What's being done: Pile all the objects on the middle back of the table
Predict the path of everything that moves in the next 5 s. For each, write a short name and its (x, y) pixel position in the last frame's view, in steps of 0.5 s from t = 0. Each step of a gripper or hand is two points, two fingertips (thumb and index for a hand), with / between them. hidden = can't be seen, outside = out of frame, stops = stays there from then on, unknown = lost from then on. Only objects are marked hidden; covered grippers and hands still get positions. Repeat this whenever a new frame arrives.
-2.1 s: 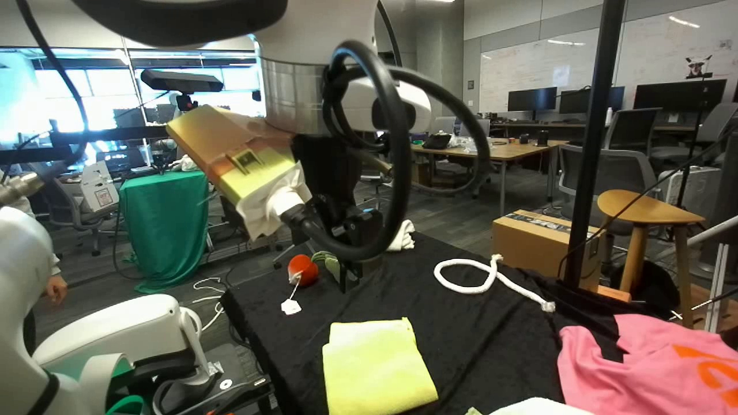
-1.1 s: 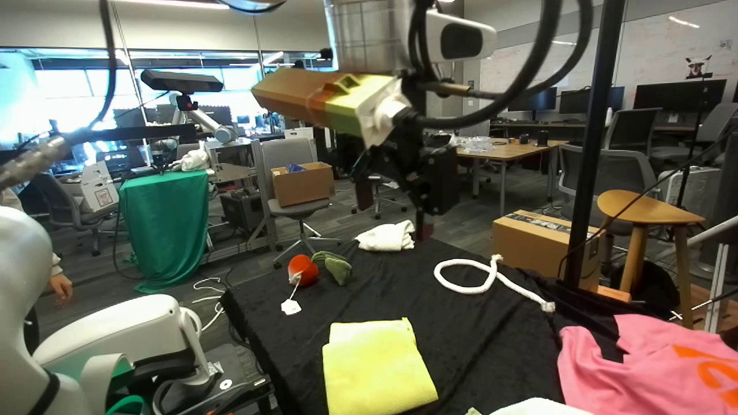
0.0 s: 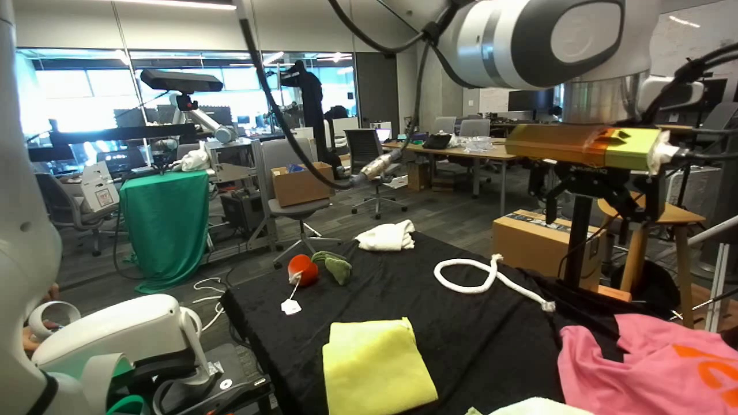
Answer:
pink cloth: (655, 373) (655, 373) (655, 373) (655, 373) (655, 373) (655, 373) (656, 372) (634, 349) (583, 301) (533, 255) (495, 245)
hand on the right: (39, 330)/(46, 346) outside outside outside outside outside outside outside outside (57, 213)/(72, 219) (84, 227)/(101, 232)
gripper: (624, 242)/(555, 225) (695, 302)/(615, 274) (703, 353)/(624, 315) (719, 396)/(637, 352) (724, 404)/(652, 365) (697, 396)/(674, 382) (692, 381)/(687, 378) (713, 325)/(706, 322) (669, 238)/(663, 237) (555, 178)/(550, 178) (498, 160)/(495, 160)

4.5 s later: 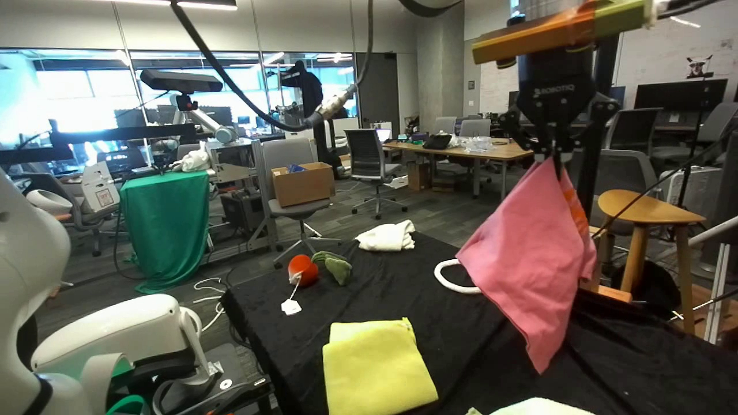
pink cloth: (535, 256) (498, 246) (477, 255) (481, 293) (483, 316) stops
pale green cloth: (537, 409) (537, 409) (537, 409) (537, 409) (537, 409) (537, 409) (537, 410) (535, 410) (534, 411) (535, 395) (541, 359)
hand on the right: (55, 212)/(70, 218) (82, 227)/(99, 231) (91, 237)/(110, 241) (72, 241)/(92, 247) (52, 263)/(63, 271) outside outside outside outside outside outside
gripper: (561, 181)/(557, 181) (500, 160)/(497, 160) (487, 172)/(484, 172) (494, 183)/(485, 184) (488, 222)/(453, 222) (519, 289)/(466, 277) (570, 381)/(505, 344) outside/(528, 405) outside outside outside

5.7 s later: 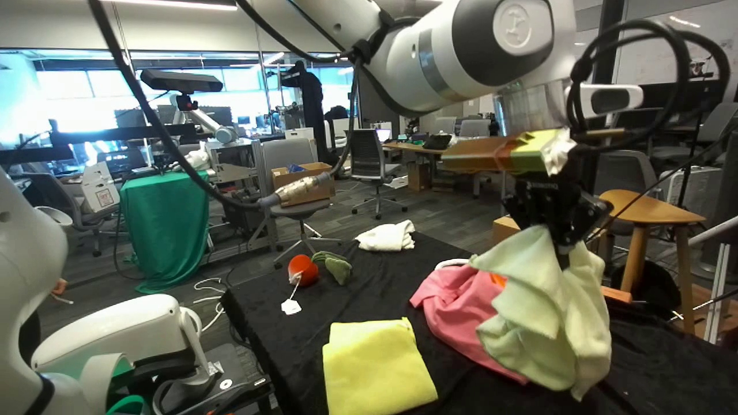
pale green cloth: (548, 311) (511, 249) (490, 227) (487, 258) (488, 277) stops
hand on the left: (66, 284)/(60, 292) (63, 283)/(58, 292) (62, 283)/(57, 292) (60, 285)/(56, 292) (64, 284)/(60, 292) (72, 281)/(68, 289) (80, 278)/(76, 287) (100, 267)/(95, 275) (106, 263)/(101, 272) (104, 264)/(100, 273) (97, 269)/(92, 277)
hand on the right: outside (85, 247)/(104, 249) (88, 252)/(107, 256) (87, 259)/(110, 267) (93, 252)/(117, 261) (108, 234)/(132, 242) (124, 216)/(148, 223) (147, 210)/(172, 217) (162, 211)/(185, 216) (169, 220)/(190, 223) (173, 228)/(193, 233)
gripper: (563, 270)/(559, 269) (510, 189)/(507, 189) (495, 192)/(492, 191) (488, 223)/(472, 219) (501, 235)/(463, 227) (493, 202)/(453, 201) (451, 185)/(411, 192) (409, 177)/(373, 186) (395, 172)/(362, 180) (391, 176)/(361, 183) (386, 191)/(359, 197)

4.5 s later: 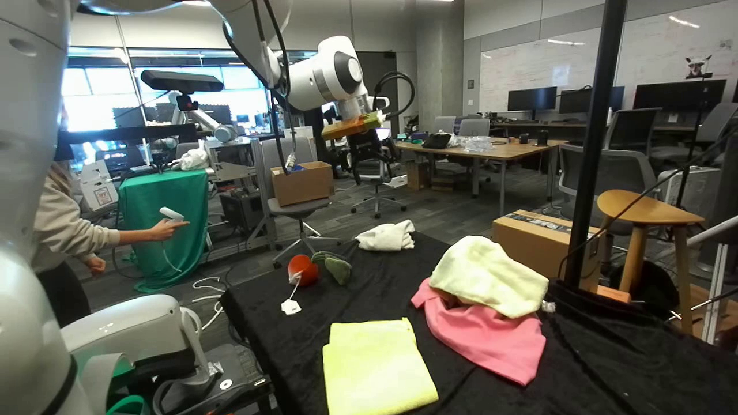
hand on the left: (105, 264)/(100, 273) (97, 268)/(93, 276) (94, 271)/(90, 279) stops
hand on the right: (168, 219)/(190, 222) (173, 228)/(192, 232) (184, 235)/(201, 239) (188, 247)/(205, 253) (187, 252)/(203, 259) (186, 247)/(201, 255) (184, 249)/(198, 257) (181, 252)/(195, 260) (180, 253)/(193, 261) (180, 250)/(193, 259) (173, 235)/(187, 244)
gripper: (391, 176)/(361, 183) (387, 190)/(360, 196) (388, 202)/(362, 208) (399, 206)/(373, 212) (417, 219)/(392, 225) (408, 230)/(384, 234) (400, 223)/(376, 226) (399, 230)/(375, 231) (397, 235)/(376, 236) (391, 237)/(384, 237) (389, 235)/(388, 235)

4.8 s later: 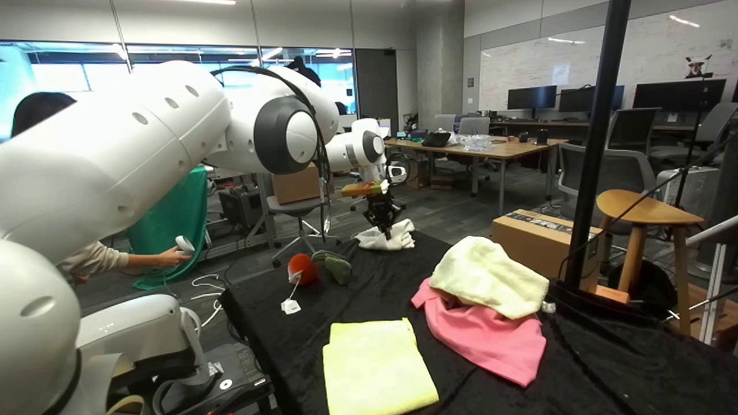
pale green cloth: (488, 277) (488, 277) (488, 277) (488, 277) (488, 278) (490, 284) (491, 290) stops
white towel: (387, 236) (387, 228) (402, 219) (417, 210) (433, 211) (451, 236) (459, 254) (456, 262) stops
hand on the left: (88, 277)/(83, 282) (96, 270)/(92, 279) (104, 267)/(99, 276) (111, 263)/(106, 272) (116, 261)/(112, 270) (116, 263)/(111, 271) (114, 265)/(109, 273) (113, 265)/(108, 274) (115, 265)/(110, 275) (119, 266)/(114, 275) (102, 272)/(95, 282)
hand on the right: (180, 247)/(193, 256) (164, 217)/(180, 227) (132, 219)/(150, 227) (98, 223)/(119, 230) (76, 231)/(99, 238) (86, 251)/(105, 261) (94, 261)/(110, 273) (86, 258)/(105, 270) (70, 253)/(89, 263) (54, 246)/(69, 256) outside
gripper: (389, 237)/(387, 237) (389, 220)/(387, 220) (396, 179)/(394, 179) (414, 155)/(412, 155) (442, 164)/(440, 164) (473, 205)/(471, 204) (482, 235)/(480, 234) (471, 248)/(469, 247) (485, 247)/(467, 242) (485, 232)/(452, 225) (442, 252)/(413, 238)

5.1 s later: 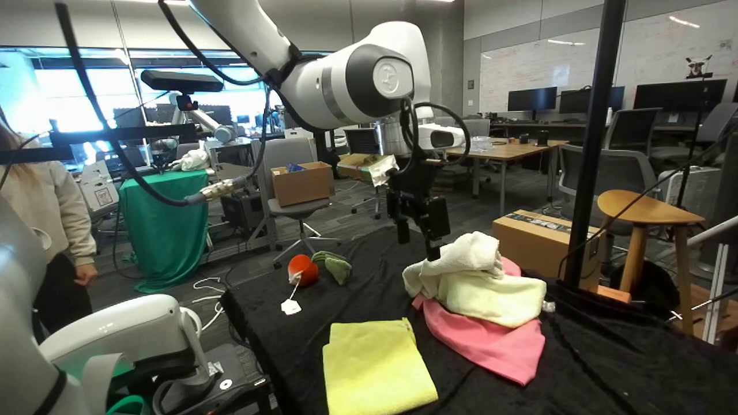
gripper: (435, 257)/(406, 243) (422, 302)/(393, 281) (403, 345)/(372, 319) (381, 334)/(351, 313) (369, 337)/(341, 318) (363, 345)/(336, 325) (363, 343)/(336, 324) (366, 345)/(339, 325) (372, 345)/(345, 325) (373, 346)/(351, 330) (368, 345)/(361, 340)

